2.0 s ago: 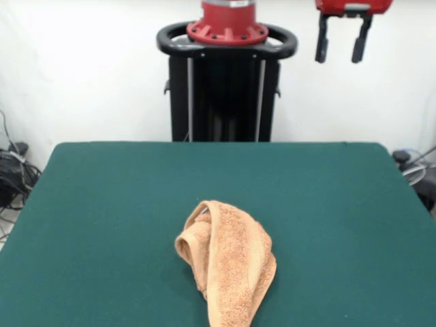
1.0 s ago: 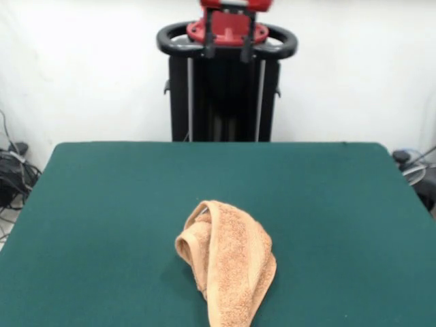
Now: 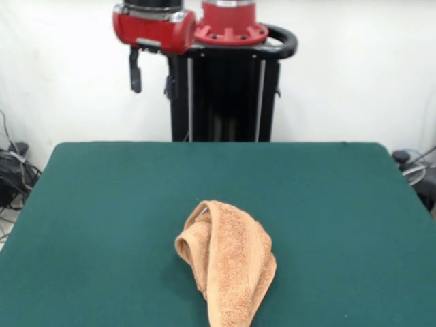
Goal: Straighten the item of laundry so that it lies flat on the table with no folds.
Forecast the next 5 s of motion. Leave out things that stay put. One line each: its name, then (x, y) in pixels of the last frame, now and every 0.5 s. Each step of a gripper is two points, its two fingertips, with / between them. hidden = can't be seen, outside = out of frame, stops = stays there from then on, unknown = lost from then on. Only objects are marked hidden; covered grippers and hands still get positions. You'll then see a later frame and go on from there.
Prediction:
gripper: (170, 96)/(144, 91) (158, 112)/(133, 108) (173, 115)/(147, 112) (183, 120)/(155, 119) (164, 136)/(135, 137) (173, 160)/(144, 165) (197, 146)/(168, 153) (204, 144)/(174, 151) (211, 171)/(182, 179) (237, 195)/(208, 204) (260, 211)/(232, 221)

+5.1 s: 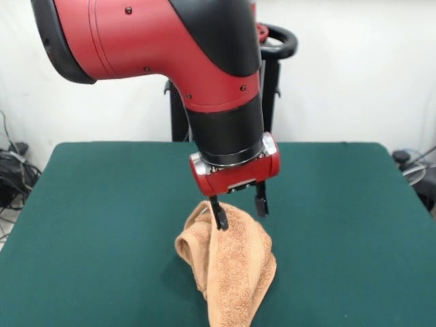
gripper: (262, 213)/(233, 223) (248, 217)/(219, 227) (233, 215)/(204, 224) (249, 229)/(220, 238) (249, 226)/(221, 235) (236, 216)/(209, 224) (242, 231)/(215, 238) (243, 231)/(216, 239) (237, 226)/(211, 234) (241, 232)/(215, 240) (241, 238)/(215, 245)

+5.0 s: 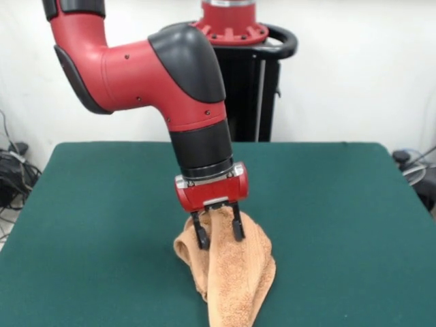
orange towel: (228, 262) (227, 262) (226, 260) (223, 258) (225, 237) (228, 215) (228, 203) (219, 198) (211, 196) (196, 190) (182, 184)
gripper: (241, 238)/(215, 245) (233, 242)/(224, 244) (228, 240)/(228, 240) (225, 225)/(225, 225) (225, 198)/(225, 198) (233, 177)/(233, 177) (232, 164)/(232, 164) (217, 161)/(217, 161) (208, 160)/(208, 160) (189, 157)/(189, 157) (171, 150)/(171, 150)

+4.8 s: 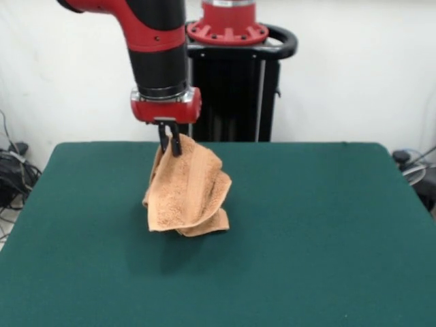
orange towel: (187, 187) (171, 176) (156, 165) (166, 164) (180, 176) (184, 188) (178, 199) (185, 200) (206, 204) (253, 213) (275, 222)
gripper: (177, 154)/(177, 154) (163, 144)/(163, 144) (146, 130)/(146, 130) (158, 128)/(158, 128) (197, 144)/(197, 144) (204, 163)/(204, 163) (189, 172)/(189, 172) (196, 176)/(196, 176) (221, 183)/(221, 183) (289, 189)/(289, 189) (325, 204)/(325, 204)

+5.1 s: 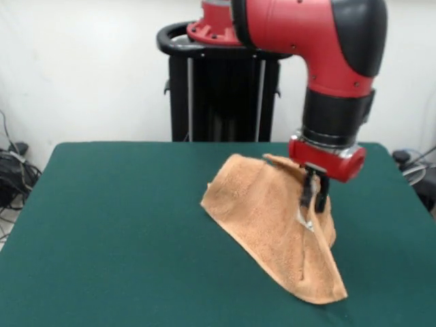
gripper: (315, 208)/(311, 207) (276, 216)/(256, 204) (232, 217)/(213, 205) (213, 213)/(196, 202) (222, 222)/(203, 213) (239, 224)/(219, 215) (247, 209)/(228, 202) (243, 202)/(224, 196) (237, 199)/(217, 193) (232, 197)/(212, 192) (235, 197)/(215, 191)

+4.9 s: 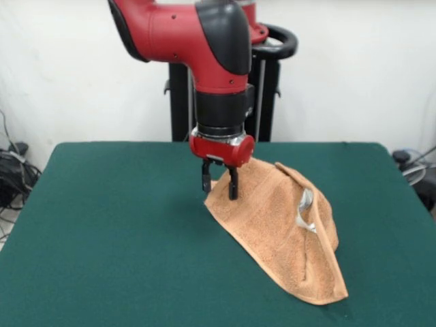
orange towel: (279, 223) (279, 223) (279, 223) (272, 220) (253, 212) (230, 201) (222, 195) (228, 194) (231, 192) (231, 191) (231, 182)
gripper: (232, 196)/(212, 191) (239, 199)/(220, 194) (242, 203)/(223, 199) (228, 199)/(228, 199) (214, 196)/(214, 196) (187, 182)/(187, 182) (179, 169)/(179, 169) (192, 159)/(192, 159) (212, 144)/(212, 144) (213, 136)/(213, 136) (217, 121)/(217, 121)

